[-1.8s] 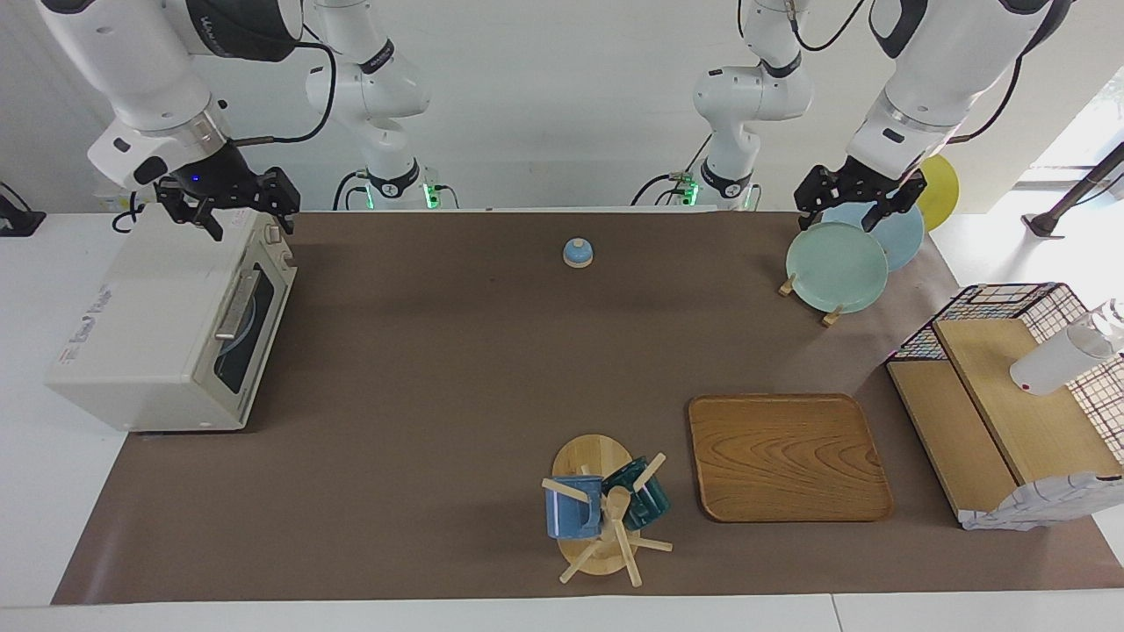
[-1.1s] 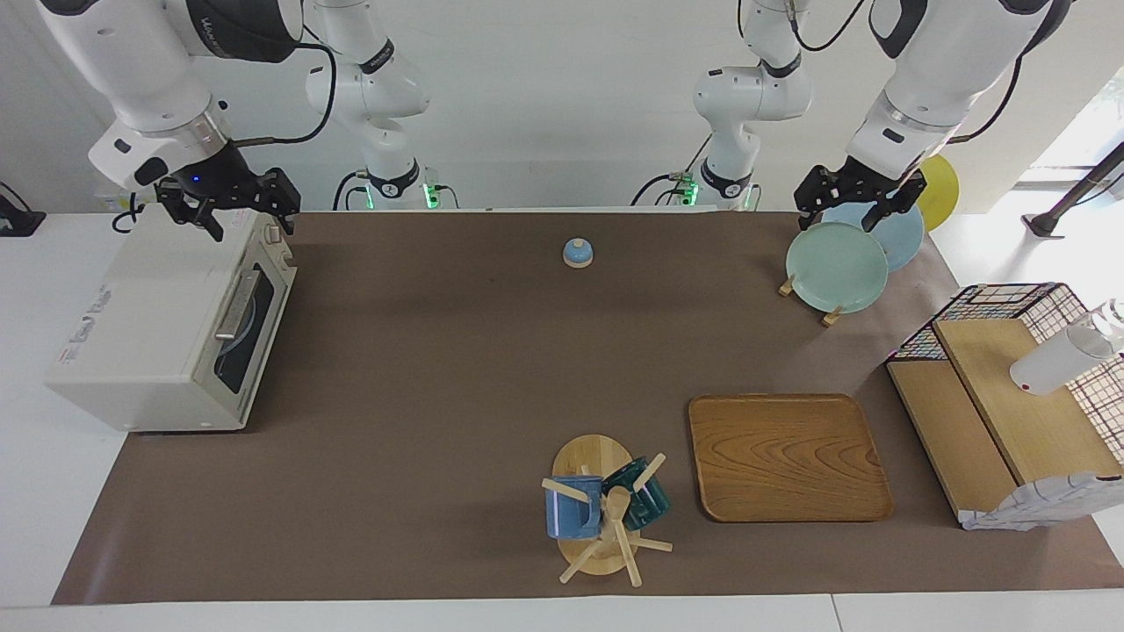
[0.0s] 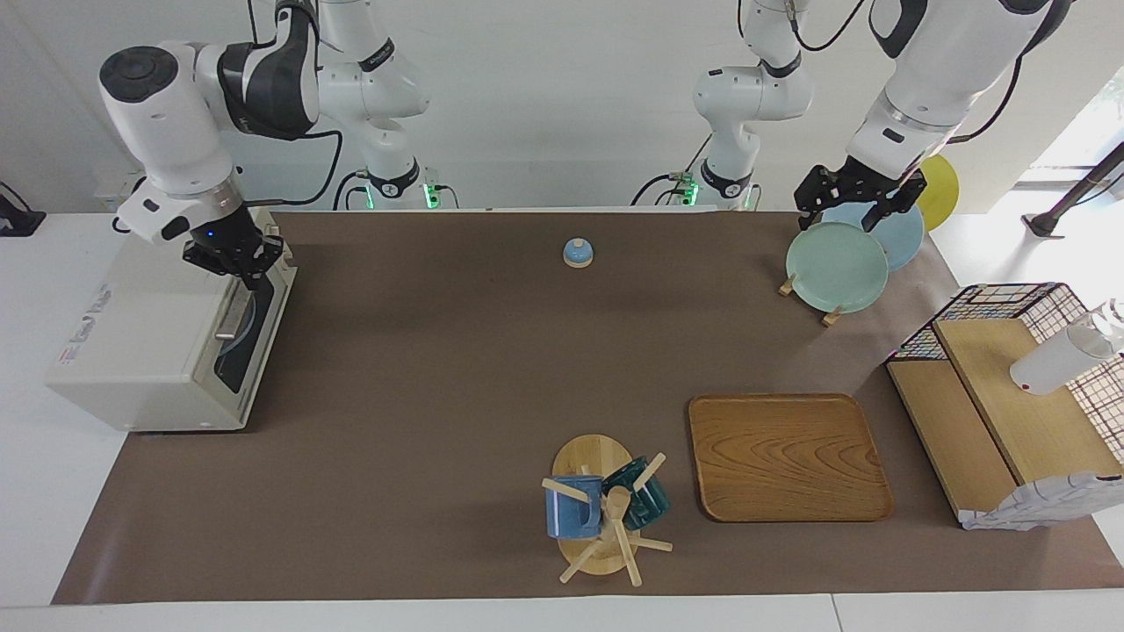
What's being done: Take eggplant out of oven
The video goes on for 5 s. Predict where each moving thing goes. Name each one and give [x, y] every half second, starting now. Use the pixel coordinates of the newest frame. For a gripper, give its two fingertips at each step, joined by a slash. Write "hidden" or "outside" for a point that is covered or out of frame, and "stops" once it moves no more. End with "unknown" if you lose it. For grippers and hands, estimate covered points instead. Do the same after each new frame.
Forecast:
oven door with glass window: [248, 337] [248, 337] [249, 338] [273, 345] [292, 350] [304, 354] stops
light blue plate: hidden hidden hidden [234, 321] [237, 321] [248, 323] [258, 325] [259, 325] [257, 327] [274, 334] [365, 331]
dark purple eggplant: hidden hidden hidden [232, 323] [235, 324] [251, 329] [257, 330] [258, 330] [258, 332] [275, 338] [348, 333]
robot's right gripper: [251, 286]/[252, 286] [236, 296]/[236, 296] [248, 306]/[249, 306] [312, 329]/[313, 329] [341, 348]/[342, 348] [359, 364]/[359, 364] [357, 352]/[360, 352] [287, 329]/[316, 329] [294, 330]/[314, 329] [309, 327]/[312, 326] [422, 313]/[423, 313]

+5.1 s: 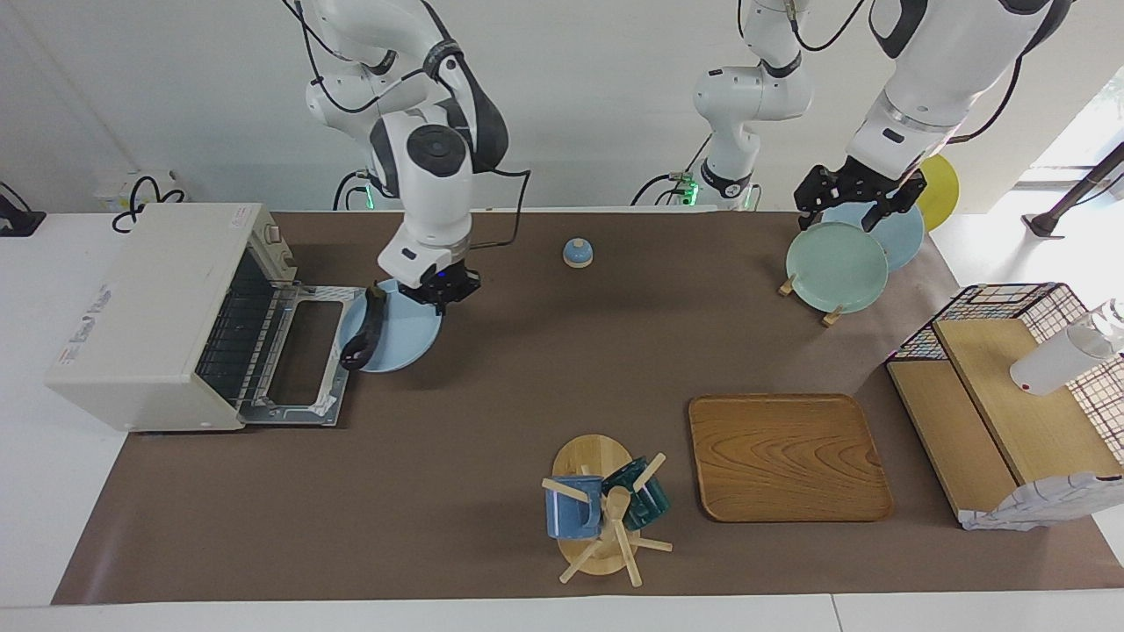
oven door with glass window: [306, 355] [306, 355] [306, 355] [306, 355] [306, 355] [305, 354] [288, 348] [259, 340] [248, 337] stops
light blue plate: [390, 327] [518, 338] [545, 348] stops
dark purple eggplant: [365, 330] [500, 337] [528, 345] stops
robot's left gripper: [806, 225]/[865, 226] [808, 226]/[866, 226] [812, 227]/[870, 226] [813, 229]/[872, 229] [765, 251]/[821, 252] [621, 283]/[673, 286] [521, 316]/[568, 318] [510, 332]/[556, 335] stops
robot's right gripper: [445, 312]/[446, 312] [570, 329]/[571, 329] [589, 336]/[603, 337] [482, 333]/[500, 333] [388, 340]/[388, 340] [359, 346]/[360, 346] [339, 328]/[340, 328] [240, 281]/[241, 281] [257, 256]/[266, 255] [229, 250]/[289, 243] [230, 247]/[295, 241]

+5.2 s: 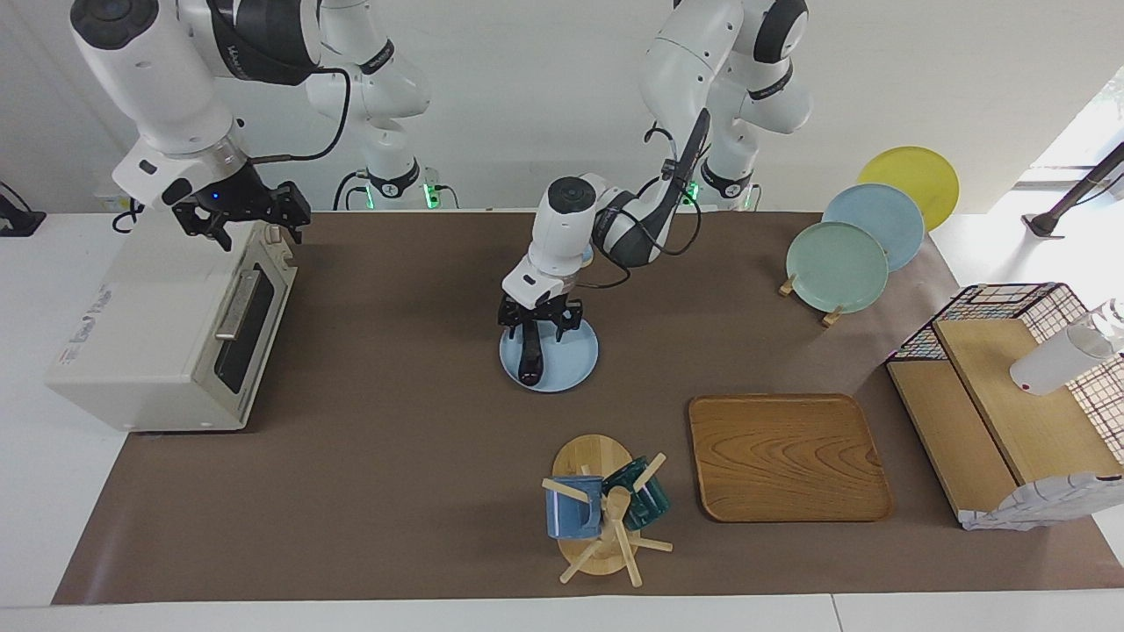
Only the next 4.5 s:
dark purple eggplant: [530, 346] [530, 346] [543, 351] [588, 354] [749, 405] [802, 455] [792, 456] stops
robot's left gripper: [510, 340]/[554, 342] [520, 345]/[549, 346] [533, 349]/[549, 349] [573, 347]/[590, 346] [735, 398]/[752, 397] [790, 447]/[807, 446] [783, 448]/[811, 447] [781, 435]/[832, 434] [806, 365]/[862, 366] [816, 252]/[874, 254]

